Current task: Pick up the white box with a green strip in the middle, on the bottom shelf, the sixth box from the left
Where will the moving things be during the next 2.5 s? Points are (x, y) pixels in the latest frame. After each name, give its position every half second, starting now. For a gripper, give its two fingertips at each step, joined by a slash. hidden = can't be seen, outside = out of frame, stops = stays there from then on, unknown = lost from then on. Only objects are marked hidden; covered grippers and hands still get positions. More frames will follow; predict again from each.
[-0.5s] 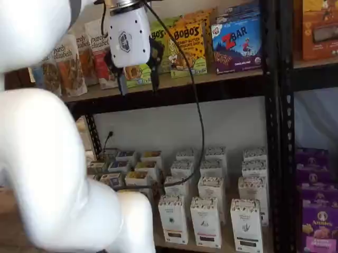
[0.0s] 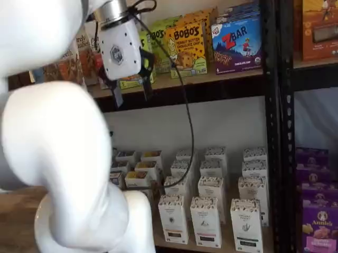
gripper: (120, 102)/(148, 95) (122, 134)/(146, 131) (140, 157)/(163, 155) (158, 186)/(180, 184) (176, 205)/(198, 204) (193, 208)/(214, 207)

